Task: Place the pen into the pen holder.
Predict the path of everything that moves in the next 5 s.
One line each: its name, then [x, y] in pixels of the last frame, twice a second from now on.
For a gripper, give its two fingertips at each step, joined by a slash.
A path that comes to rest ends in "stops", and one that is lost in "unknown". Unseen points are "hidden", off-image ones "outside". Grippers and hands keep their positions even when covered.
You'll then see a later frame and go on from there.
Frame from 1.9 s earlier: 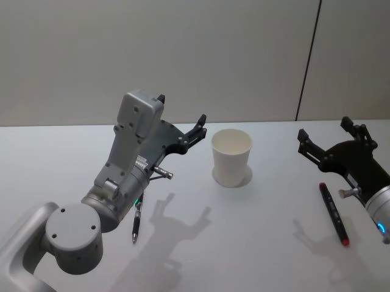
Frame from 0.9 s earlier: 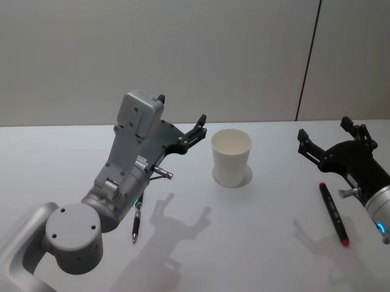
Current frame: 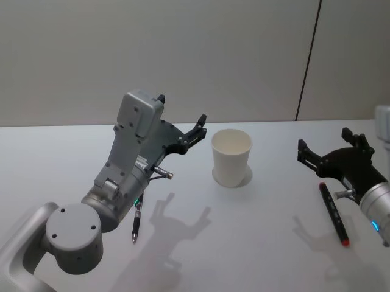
black marker with red ends: [334, 214] [334, 214] [334, 214] [334, 214] [334, 214] [334, 214] [334, 214] [334, 214] [332, 214] [330, 206] [328, 199]
right gripper: [301, 141]/[345, 130] [304, 150]/[347, 139] [307, 159]/[349, 150] [309, 167]/[350, 161] [309, 176]/[349, 172] [309, 181]/[348, 178] [308, 184]/[347, 182] [309, 186]/[340, 185] [315, 190]/[327, 189] [315, 182]/[326, 181] [315, 174]/[325, 173]

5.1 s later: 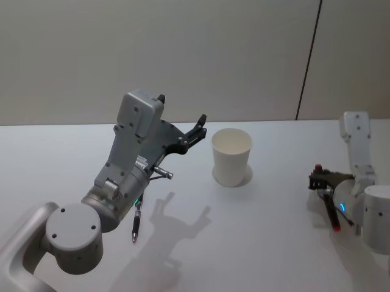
black marker with red ends: [327, 198] [323, 170] [314, 143] [297, 117] [279, 92] [266, 95] [252, 98] [242, 105] [237, 120] [232, 134] [222, 143]
right gripper: [315, 172]/[325, 171] [312, 141]/[322, 140] [303, 112]/[313, 111] [286, 87]/[297, 85] [269, 61]/[280, 58] [256, 65]/[267, 62] [243, 69]/[253, 65] [233, 73]/[244, 69] [229, 77]/[243, 72] [225, 81]/[241, 76] [220, 84]/[247, 76]

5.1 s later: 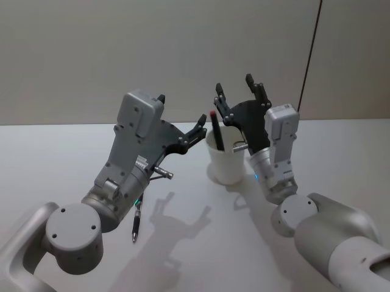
black marker with red ends: [220, 144] [227, 144] stops
left gripper: [162, 96]/[204, 116] [162, 96]/[204, 116] [162, 96]/[204, 116] [162, 96]/[204, 116] [162, 96]/[204, 116] [162, 96]/[204, 116] [162, 96]/[204, 116] [162, 96]/[204, 116] [162, 96]/[204, 116] [157, 103]/[199, 121] [147, 124]/[188, 138]
right gripper: [218, 85]/[249, 75] [220, 87]/[259, 75] [229, 86]/[268, 75] [254, 88]/[293, 78] [276, 94]/[315, 82] [295, 106]/[334, 93] [314, 122]/[353, 107] [321, 131]/[361, 115] [325, 138]/[365, 122] stops

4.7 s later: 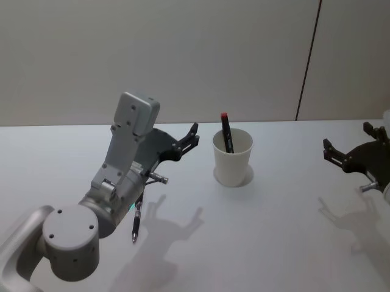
left gripper: [153, 107]/[196, 124] [142, 134]/[183, 147] [133, 163]/[173, 171] [126, 187]/[165, 194] [121, 200]/[159, 205] [121, 208]/[157, 213] [119, 211]/[154, 217] [115, 211]/[151, 219] [116, 211]/[150, 219] [123, 214]/[148, 220] [131, 216]/[143, 219]

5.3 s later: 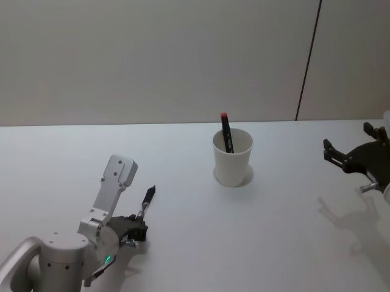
black and clear ballpoint pen: [142, 212] [139, 206] [140, 181] [147, 155] [178, 136] [208, 118] [232, 116] [249, 120] [263, 128] [274, 135] [278, 138]
left gripper: [133, 217]/[140, 218] [130, 210]/[138, 212] [131, 187]/[138, 189] [137, 162]/[144, 165] [164, 146]/[171, 150] [190, 130]/[197, 135] [213, 129]/[219, 135] [228, 132]/[235, 139] [242, 140]/[248, 146] [252, 147]/[257, 153] [256, 149]/[261, 155]

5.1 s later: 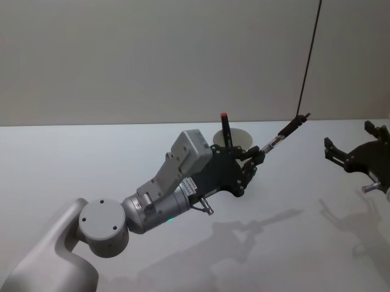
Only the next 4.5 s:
right gripper: [327, 139]/[367, 123] [331, 141]/[371, 126] [333, 146]/[370, 133] [332, 156]/[363, 146] [326, 163]/[352, 155] [316, 163]/[340, 158] [307, 153]/[329, 151] [299, 137]/[321, 140] [293, 131]/[314, 137] [288, 128]/[310, 136]

